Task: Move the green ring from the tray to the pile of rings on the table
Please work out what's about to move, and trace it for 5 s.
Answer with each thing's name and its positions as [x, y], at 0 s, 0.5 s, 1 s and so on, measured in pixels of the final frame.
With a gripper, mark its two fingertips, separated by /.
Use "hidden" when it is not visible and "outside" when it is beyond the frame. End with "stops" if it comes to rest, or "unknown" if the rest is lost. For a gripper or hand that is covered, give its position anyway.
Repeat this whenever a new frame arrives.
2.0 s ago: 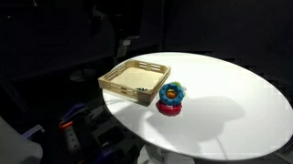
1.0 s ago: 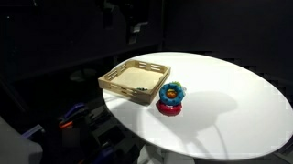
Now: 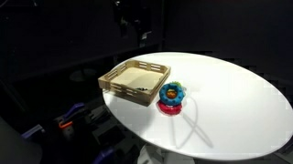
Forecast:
gripper: [140, 47]/[125, 39] [141, 65]/[125, 58] [141, 68]/[126, 62] [141, 67]/[125, 61] [141, 67]/[127, 62] [143, 77]/[130, 72] [143, 87]/[130, 81] [142, 90]/[129, 83] [141, 92]/[129, 86] [140, 92]/[134, 89] [137, 90]/[137, 90]

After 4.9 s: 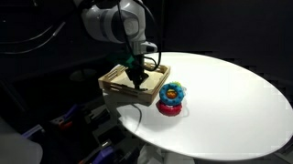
dark green ring: [139, 91] [139, 91] [143, 92] [143, 92] [143, 92] [143, 92] [143, 92] [141, 90] [142, 84] [146, 75] [157, 68]
black and white ring: [143, 92] [143, 92] [149, 91] [149, 92] [149, 92] [151, 91] [148, 91] [147, 91] [149, 88] [148, 87] [146, 88]
gripper: [137, 90]/[137, 90] [140, 90]/[136, 88] [144, 89]/[132, 84] [144, 89]/[132, 83] [143, 92]/[131, 86] [143, 92]/[130, 86] [142, 93]/[131, 88] [138, 90]/[135, 89] [138, 86]/[137, 85] [143, 74]/[141, 73] [154, 66]/[152, 65]

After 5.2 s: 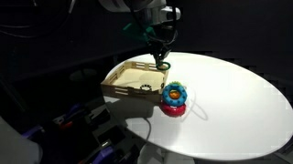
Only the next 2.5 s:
dark green ring: [163, 66] [173, 75] [174, 86] [174, 94] stops
gripper: [160, 66]/[158, 65] [171, 74]/[169, 73] [171, 85]/[167, 82] [173, 86]/[161, 79] [163, 77]/[151, 70] [155, 69]/[142, 62]

